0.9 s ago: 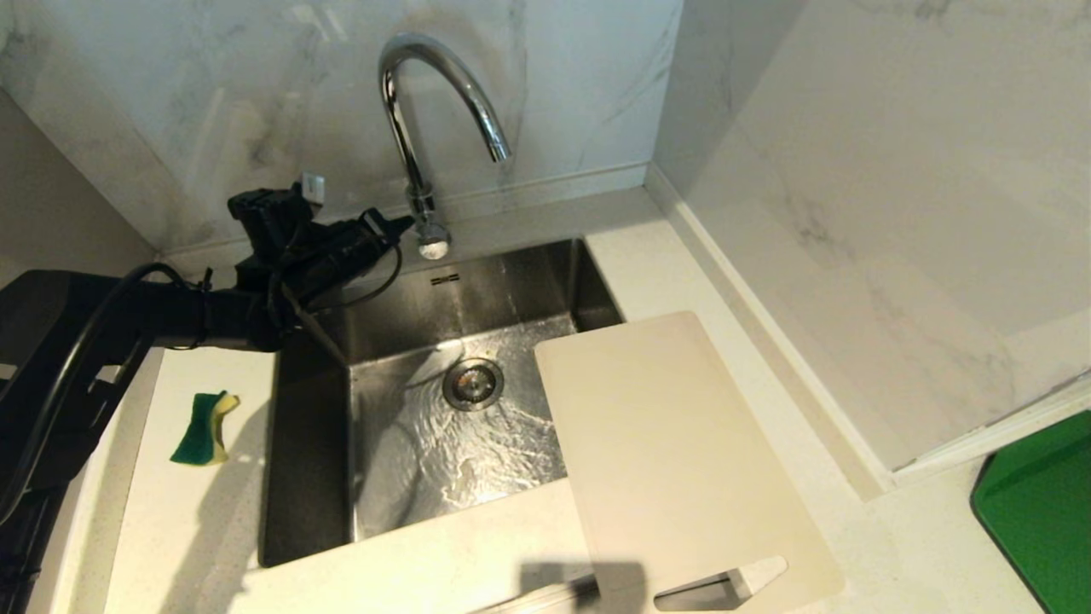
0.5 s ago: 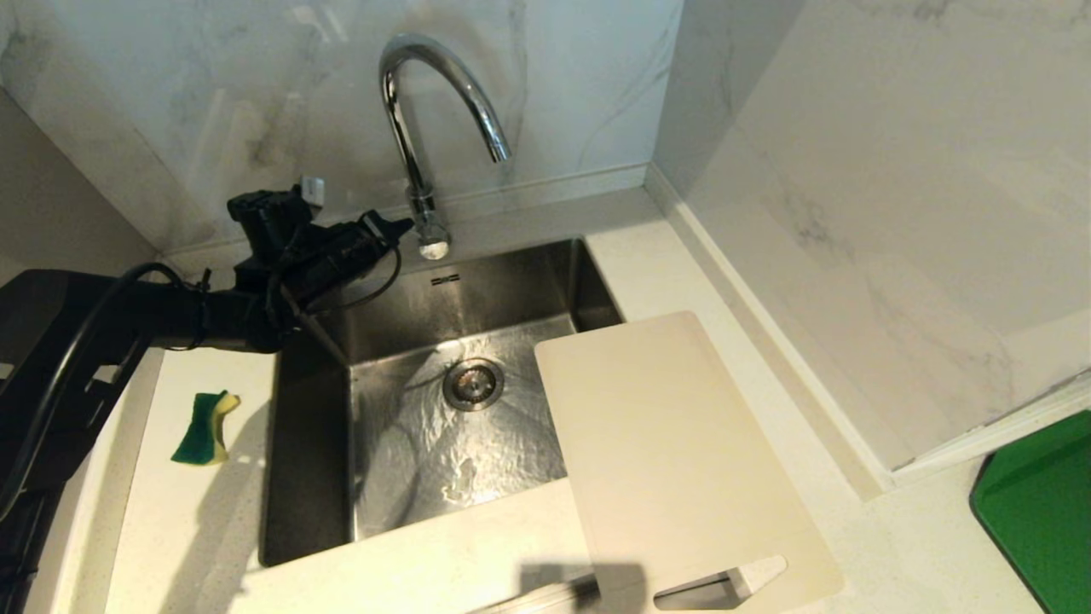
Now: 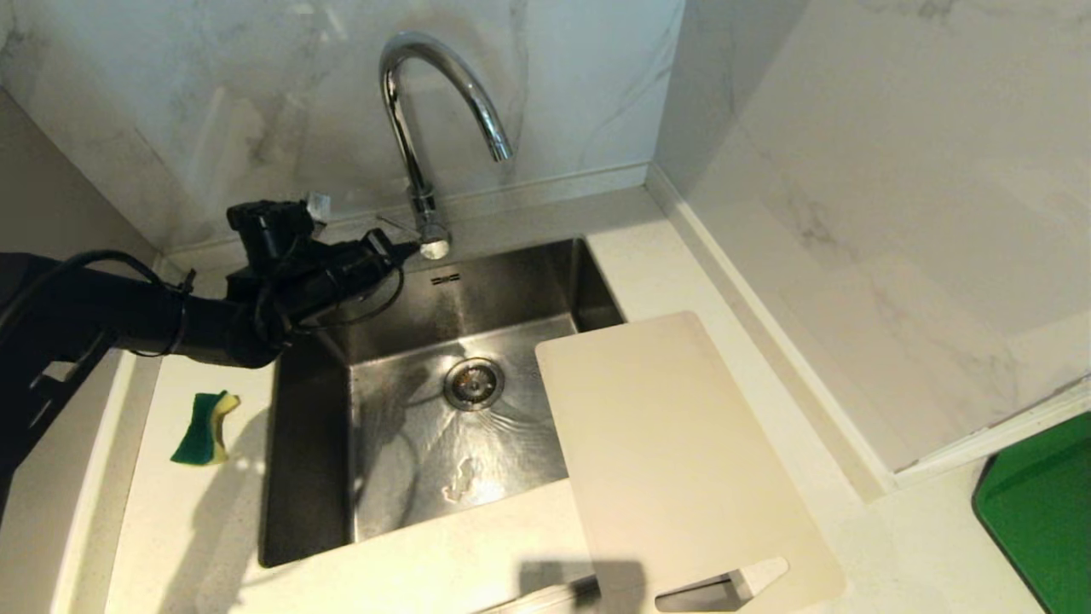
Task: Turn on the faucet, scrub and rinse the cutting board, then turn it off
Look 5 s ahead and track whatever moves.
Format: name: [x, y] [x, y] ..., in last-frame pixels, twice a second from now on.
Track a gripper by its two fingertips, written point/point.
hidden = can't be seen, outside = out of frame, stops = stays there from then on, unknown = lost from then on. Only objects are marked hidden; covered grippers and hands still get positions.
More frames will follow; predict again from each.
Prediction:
robot's left gripper: [412, 249]/[413, 248] [349, 246]/[349, 245] [181, 176]/[182, 176] outside outside outside outside outside outside outside outside

